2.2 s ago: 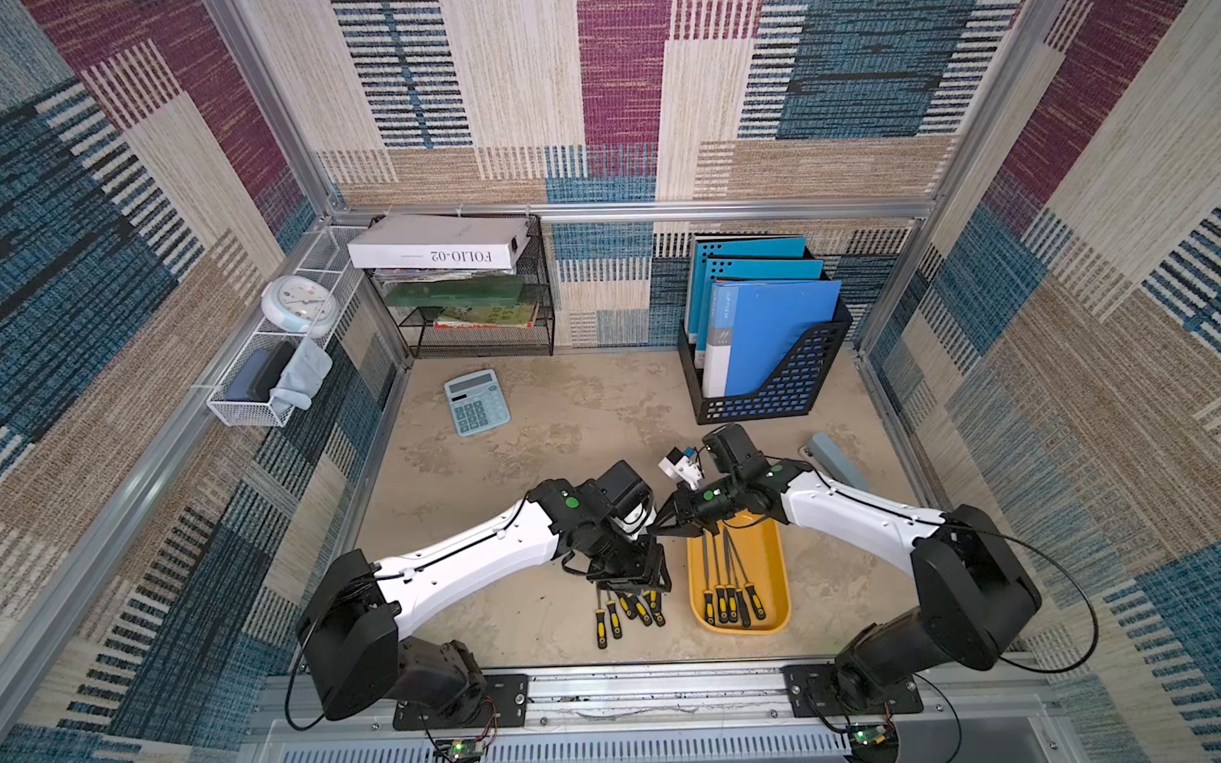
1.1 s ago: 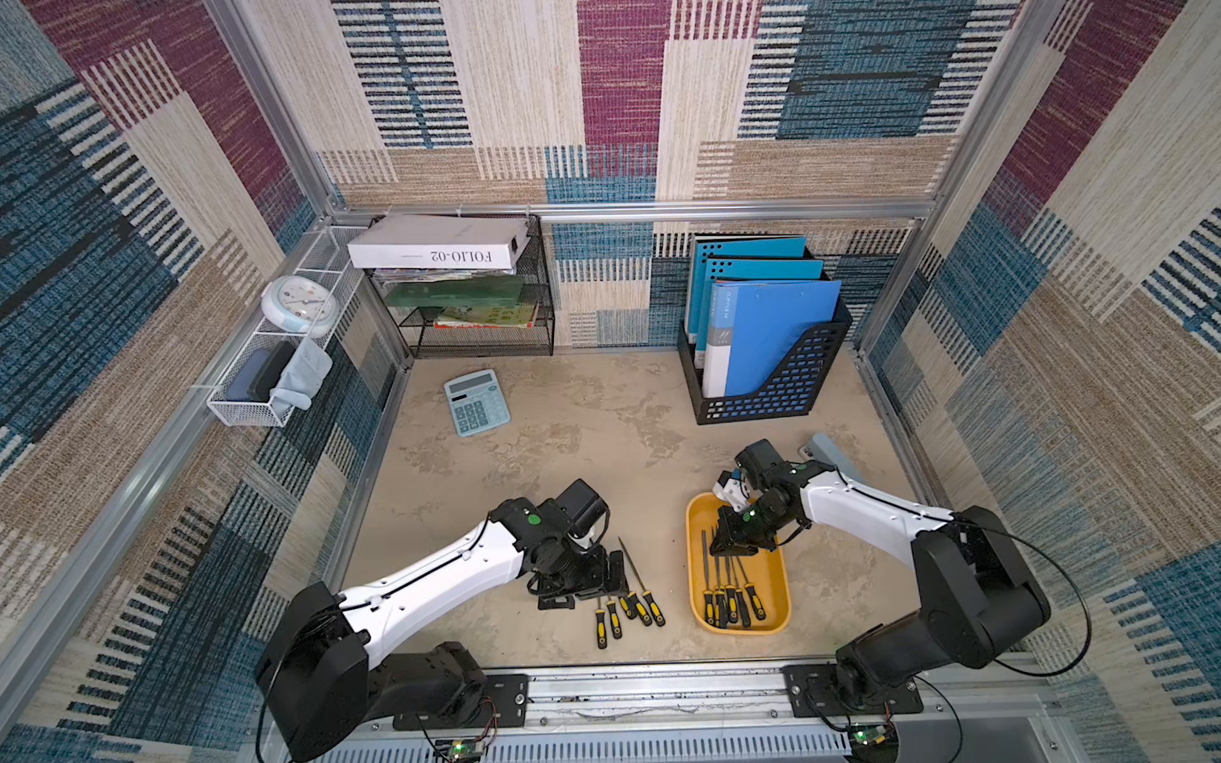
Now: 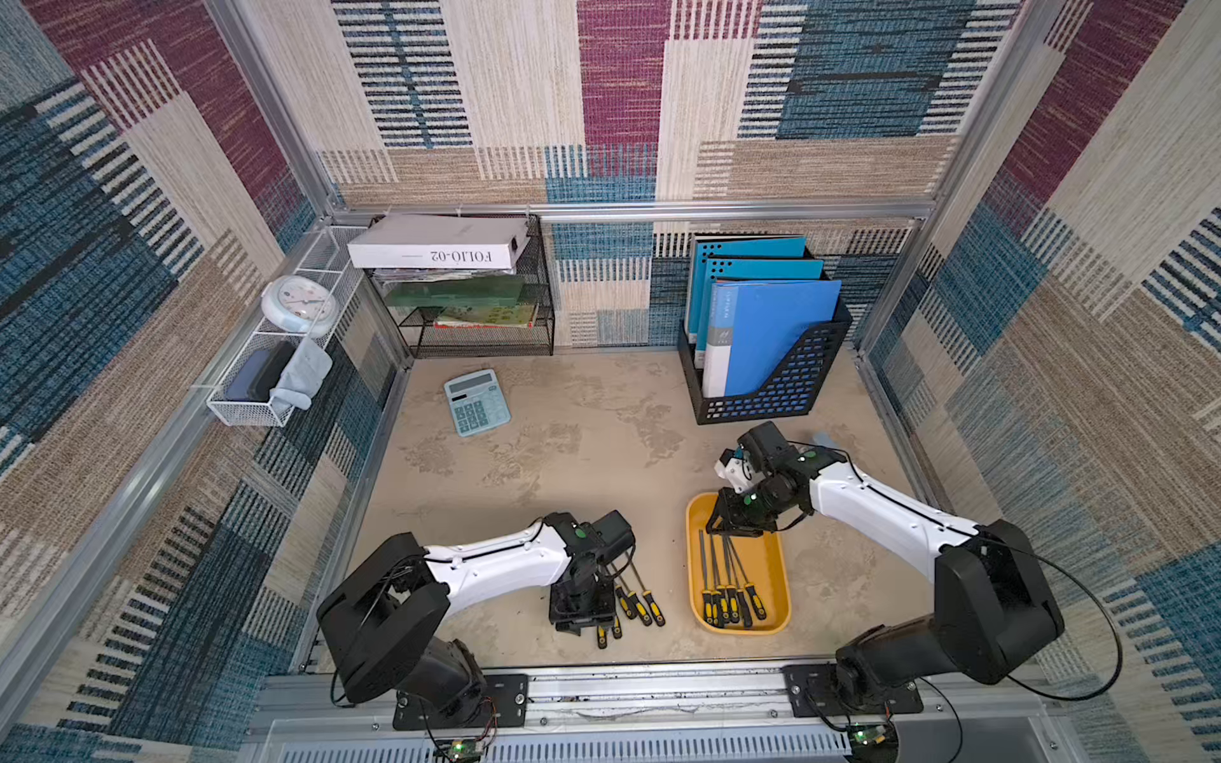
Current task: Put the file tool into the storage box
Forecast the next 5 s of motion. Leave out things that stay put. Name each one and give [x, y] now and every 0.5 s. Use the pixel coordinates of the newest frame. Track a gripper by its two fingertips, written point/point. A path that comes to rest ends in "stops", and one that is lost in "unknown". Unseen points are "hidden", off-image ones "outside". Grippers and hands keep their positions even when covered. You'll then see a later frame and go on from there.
file with black and yellow handle: [599, 608] [596, 605] [607, 590] [640, 574] [656, 567] [696, 563] [725, 569] [722, 580] stops
robot's left gripper: [580, 632]/[607, 629] [594, 626]/[600, 626] [604, 606]/[610, 606] [643, 597]/[650, 598] [648, 595]/[654, 596] [606, 591]/[655, 588] [589, 600]/[637, 593] [588, 612]/[630, 602] [595, 629]/[623, 626] [602, 620]/[611, 619] [615, 607]/[621, 607]
robot's right gripper: [708, 530]/[718, 532] [708, 529]/[717, 530] [684, 517]/[695, 521] [655, 522]/[664, 528] [645, 533]/[647, 533] [706, 515]/[708, 515] [722, 543]/[723, 543] [714, 545]/[728, 546] [711, 521]/[724, 522] [711, 520]/[723, 521] [688, 515]/[702, 519]

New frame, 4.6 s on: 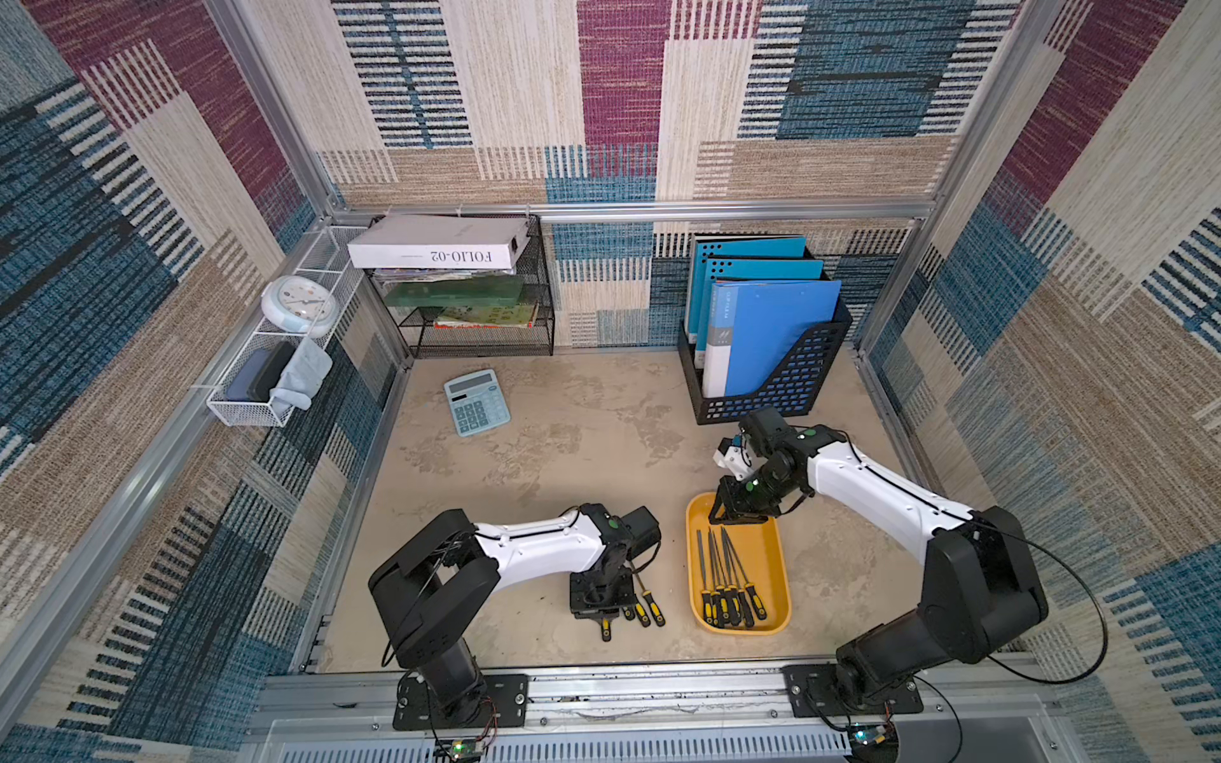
file with black and yellow handle: [605, 601] [635, 583] [659, 569] [690, 562] [722, 566] [742, 580] stops
file with black and yellow handle: [616, 584] [616, 584] [616, 584] [616, 584] [616, 584] [616, 584] [616, 584] [614, 585] [611, 581] [625, 571] [655, 562]
robot's left gripper: [604, 620]/[607, 620] [624, 605]/[630, 606] [662, 592]/[668, 592] [645, 586]/[682, 587] [600, 588]/[652, 582] [590, 601]/[641, 592] [594, 609]/[635, 600] [605, 611]/[632, 606] [610, 611]/[614, 611] [631, 593]/[639, 593] [658, 586]/[665, 586]
robot's right gripper: [711, 520]/[723, 521] [683, 514]/[696, 519] [665, 524]/[674, 530] [671, 526]/[671, 526] [730, 528]/[731, 529] [734, 547]/[735, 547] [724, 541]/[738, 541] [722, 523]/[735, 523] [724, 525]/[736, 525] [686, 511]/[699, 517] [662, 526]/[671, 531]

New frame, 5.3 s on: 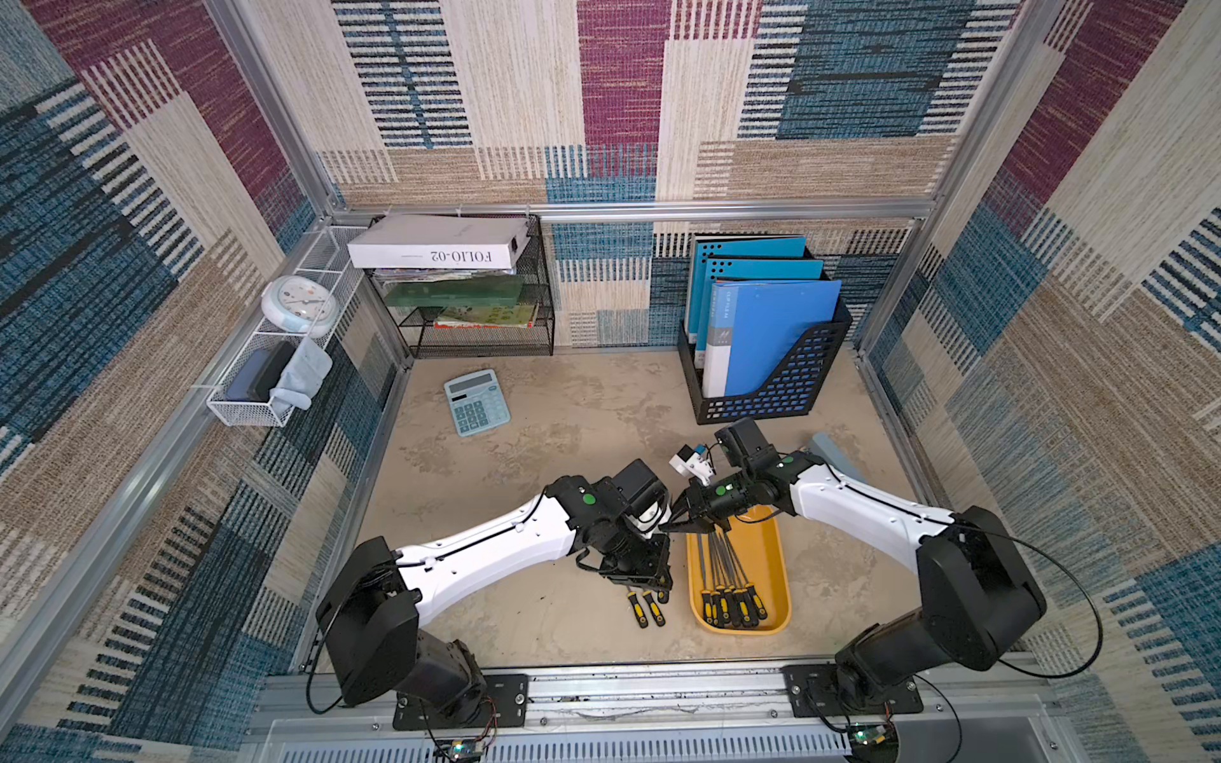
file with black and yellow handle: [662, 561] [726, 551] [746, 571] stops
file with black and yellow handle: [630, 593] [630, 593] [630, 593] [630, 593] [630, 593] [629, 593] [626, 595] [634, 584] [654, 572] [664, 570] [694, 562]
robot's left gripper: [663, 587]/[670, 587] [622, 583]/[673, 581] [609, 591]/[660, 586] [607, 598]/[658, 589] [614, 606]/[655, 598] [625, 617]/[649, 615] [629, 616]/[634, 616] [626, 610]/[633, 610] [654, 597]/[661, 597] [661, 596]/[669, 596] [637, 577]/[683, 576]
robot's right gripper: [660, 526]/[661, 526] [724, 517]/[726, 518] [743, 544]/[745, 544] [734, 554]/[741, 553] [726, 538]/[738, 538] [723, 532]/[734, 532] [722, 533]/[733, 532] [698, 529]/[710, 530] [663, 535]/[673, 541] [653, 538]/[658, 541] [687, 527]/[688, 527]

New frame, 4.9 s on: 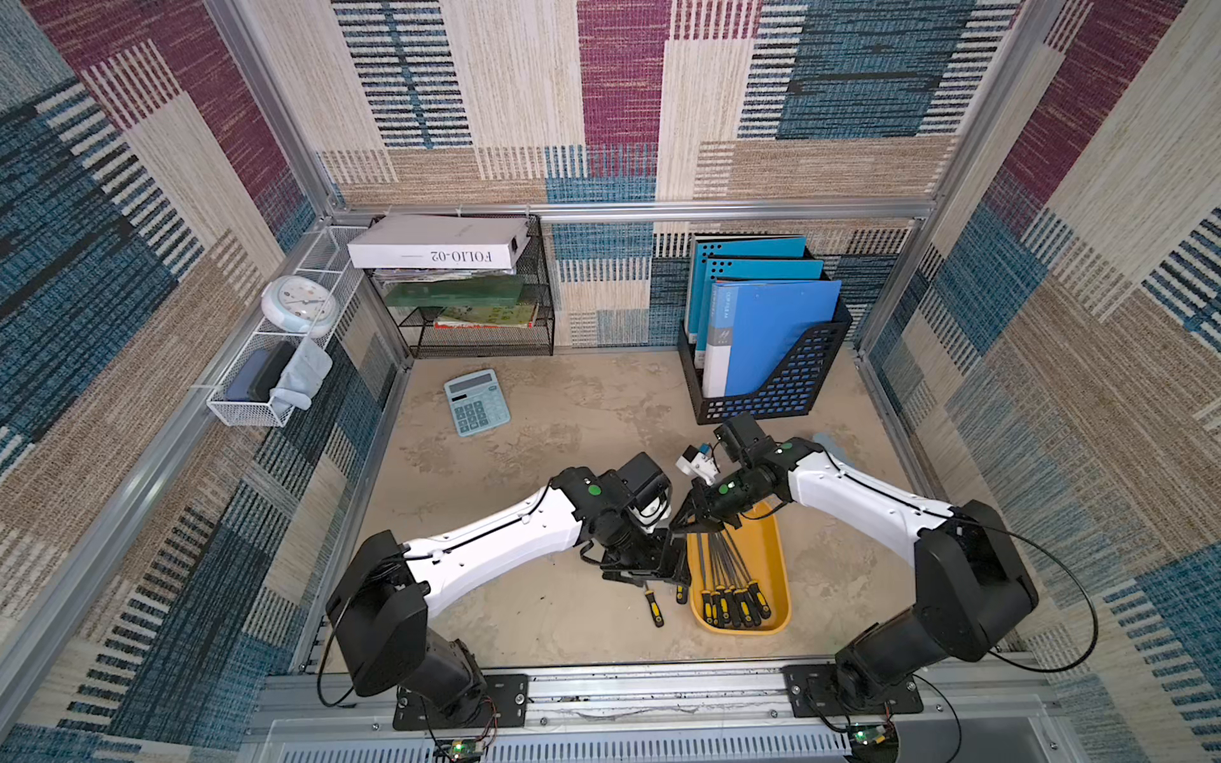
yellow storage box: [736, 563] [736, 563] [737, 564] [740, 572] [742, 580] [746, 594] [746, 595] [735, 555] [728, 538] stops
file with black and yellow handle: [729, 582] [729, 582] [729, 584] [731, 592] [733, 601] [736, 615] [736, 616] [725, 575] [718, 555] stops
file with black and yellow handle: [721, 582] [721, 582] [721, 584] [723, 592] [725, 601] [727, 615] [727, 616] [717, 575] [711, 555] stops
file with black and yellow handle: [740, 580] [740, 580] [741, 581] [743, 589] [746, 597] [750, 609] [750, 610] [735, 571] [728, 553] stops
file with black and yellow handle: [748, 578] [748, 578] [748, 579] [751, 586] [754, 593] [759, 604] [759, 605] [743, 568] [737, 551] stops
file with black and yellow handle: [683, 561] [735, 567] [745, 578] [747, 585] [750, 593] [754, 605] [754, 607] [738, 568] [732, 552] stops
file with black and yellow handle: [706, 580] [706, 580] [706, 582] [708, 590] [710, 599] [712, 611] [712, 612] [701, 569] [695, 549] stops
file with black and yellow handle: [717, 582] [717, 582] [718, 584] [719, 593] [721, 603] [723, 617] [723, 618] [710, 574] [703, 553] stops
file with black and yellow handle: [736, 584] [736, 584] [737, 585] [738, 594] [740, 603] [744, 615] [744, 616] [731, 576] [724, 557] stops
file with black and yellow handle: [746, 578] [746, 578] [747, 579] [750, 586] [754, 593] [757, 605] [757, 607] [743, 568] [738, 551] stops
robot's left gripper: [644, 582]/[689, 583] [621, 582]/[668, 578] [620, 588]/[666, 581] [620, 593]/[665, 585] [622, 595]/[666, 588] [625, 595]/[668, 588] [627, 594]/[670, 587] [627, 591]/[670, 584] [623, 593]/[665, 586] [625, 593]/[667, 586] [624, 603]/[667, 597]
robot's right gripper: [671, 529]/[672, 529] [732, 544]/[733, 544] [729, 550]/[731, 550] [727, 560]/[729, 559] [728, 564]/[729, 563] [730, 573]/[731, 573] [718, 569]/[719, 568] [706, 509]/[707, 509] [703, 514]/[705, 514] [693, 541]/[703, 541] [688, 510]/[703, 509]

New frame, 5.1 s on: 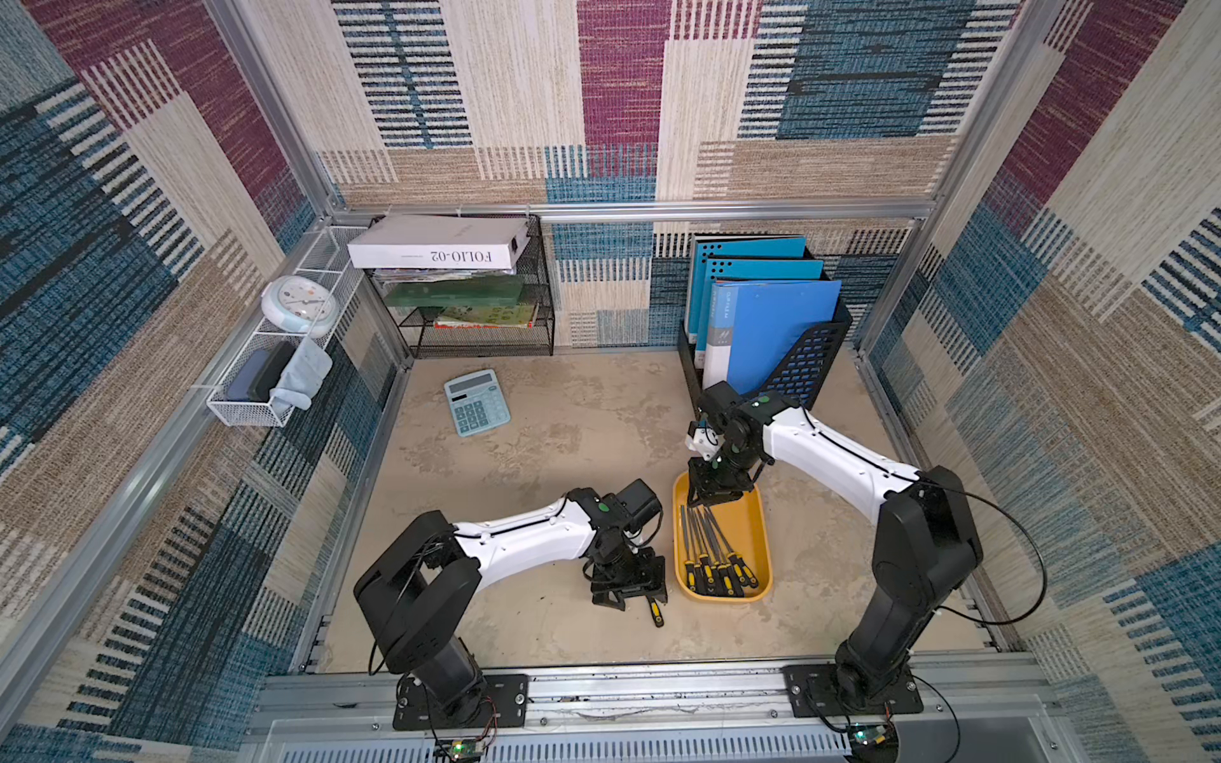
file with black and yellow handle: [643, 586] [643, 586] [633, 581] [650, 575] [656, 573] [665, 567] [710, 558] stops
robot's left gripper: [625, 606]/[666, 600] [641, 610]/[667, 606] [636, 611]/[642, 611] [653, 602]/[660, 603] [655, 603]/[663, 604] [656, 597]/[664, 598] [602, 568]/[649, 559] [589, 569]/[635, 556] [575, 572]/[621, 557] [545, 551]/[591, 530] [433, 512]/[479, 481]
robot's right gripper: [690, 505]/[704, 504] [701, 519]/[713, 517] [698, 518]/[709, 516] [668, 517]/[680, 521] [663, 525]/[673, 529] [659, 526]/[660, 527] [699, 519]/[701, 519] [705, 507]/[707, 507] [703, 517]/[706, 516] [721, 478]/[742, 476] [786, 463]/[840, 468]

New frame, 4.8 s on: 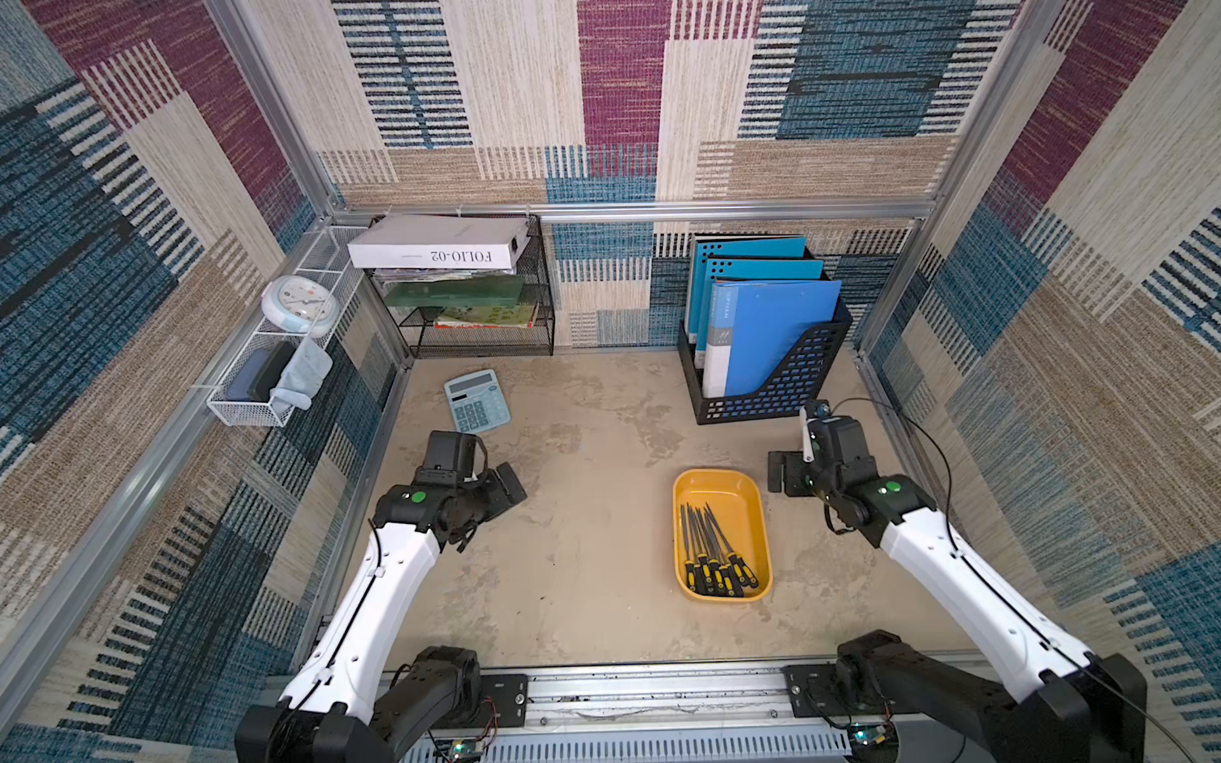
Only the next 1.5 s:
robot's left gripper: [475, 515]/[520, 487] [421, 516]/[470, 493] [441, 473]/[489, 460] [456, 466]/[503, 459]
robot's right gripper: [772, 462]/[825, 462] [793, 462]/[845, 468] [791, 448]/[842, 451] [803, 448]/[853, 454]

